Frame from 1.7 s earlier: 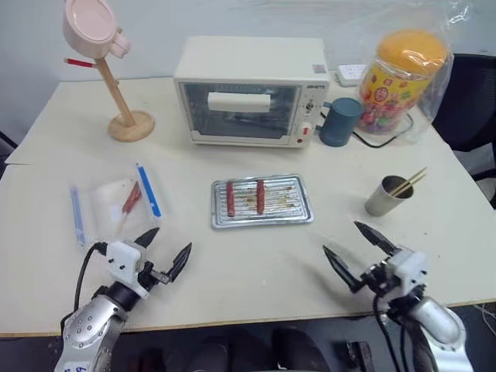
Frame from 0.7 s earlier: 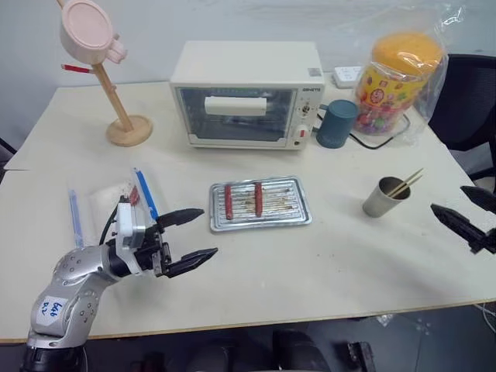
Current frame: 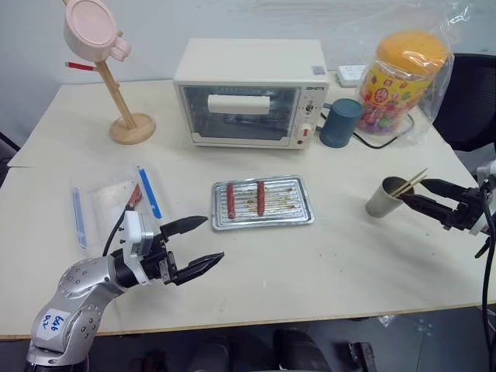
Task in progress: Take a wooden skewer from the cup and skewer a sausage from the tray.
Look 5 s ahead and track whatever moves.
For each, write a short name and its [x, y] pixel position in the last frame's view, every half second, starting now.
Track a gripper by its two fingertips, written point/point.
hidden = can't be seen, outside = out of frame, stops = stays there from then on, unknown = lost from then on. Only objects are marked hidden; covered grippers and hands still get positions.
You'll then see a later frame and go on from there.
wooden skewer: [401, 187] [401, 187] [400, 187] [390, 188] [363, 172] [336, 156] [305, 166] [284, 179] [251, 191] [195, 214] [162, 239]
left gripper: [208, 218]/[225, 253] [208, 217]/[225, 252] [207, 217]/[225, 251] [210, 213]/[228, 248] [224, 200]/[241, 234] [237, 186]/[255, 221] [252, 182]/[268, 207] [262, 185]/[272, 198] [245, 193]/[250, 197] [190, 218]/[193, 221] [163, 239]/[167, 241]
right gripper: [398, 196]/[420, 181] [398, 192]/[413, 181] [398, 187]/[406, 180] [398, 178]/[400, 174] [381, 150]/[383, 146] [365, 123]/[365, 118] [330, 131]/[331, 126] [307, 146]/[309, 141] [298, 182]/[300, 170] [308, 231]/[316, 205] [291, 231]/[307, 204]

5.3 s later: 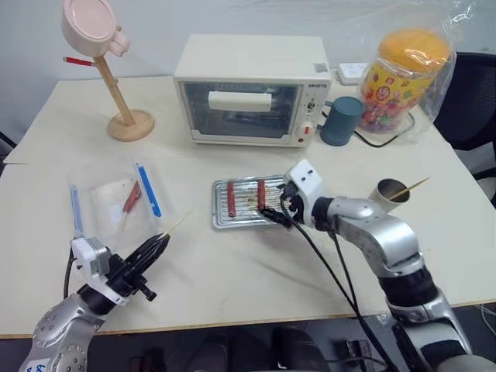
wooden skewer: [165, 235] [168, 233] [170, 232] [171, 231] [182, 231] [205, 233] [213, 234] [212, 237] stops
red sausage: [260, 197] [260, 197] [261, 196] [255, 193] [259, 195] [265, 222] [265, 229] [268, 229] stops
left gripper: [167, 233]/[170, 236] [170, 232]/[173, 235] [172, 231]/[175, 235] [173, 230]/[176, 233] [179, 231]/[182, 235] [192, 235]/[195, 241] [205, 233]/[208, 239] [204, 236]/[208, 243] stops
right gripper: [259, 210]/[277, 187] [254, 206]/[268, 190] [255, 201]/[263, 193] [252, 198]/[259, 190] [258, 200]/[260, 192] [265, 226]/[265, 217] [267, 233]/[266, 223] [270, 234]/[269, 224] stops

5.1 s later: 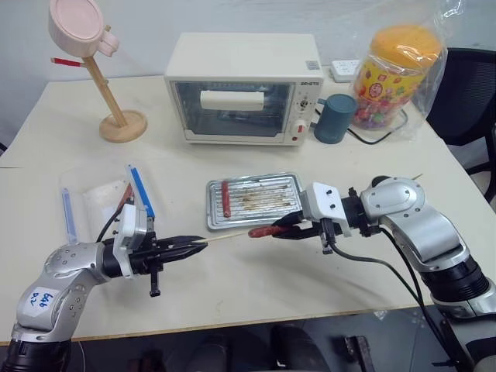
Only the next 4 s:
wooden skewer: [214, 239] [216, 240] [217, 239] [223, 237] [231, 235] [234, 233] [204, 219] [107, 185] [111, 214]
red sausage: [271, 230] [271, 230] [270, 230] [268, 229] [266, 229] [261, 228] [231, 209] [121, 162] [119, 193]
left gripper: [205, 238]/[208, 244] [208, 239]/[211, 245] [209, 238]/[212, 244] [215, 237]/[218, 243] [223, 234]/[226, 240] [225, 232]/[228, 238] [196, 221]/[200, 226] [97, 191]/[103, 192] [73, 190]/[86, 188]
right gripper: [273, 236]/[272, 226] [273, 236]/[272, 226] [271, 235]/[271, 225] [269, 234]/[268, 224] [267, 234]/[266, 224] [265, 238]/[263, 221] [275, 246]/[272, 204] [285, 224]/[299, 176] [288, 226]/[308, 181]

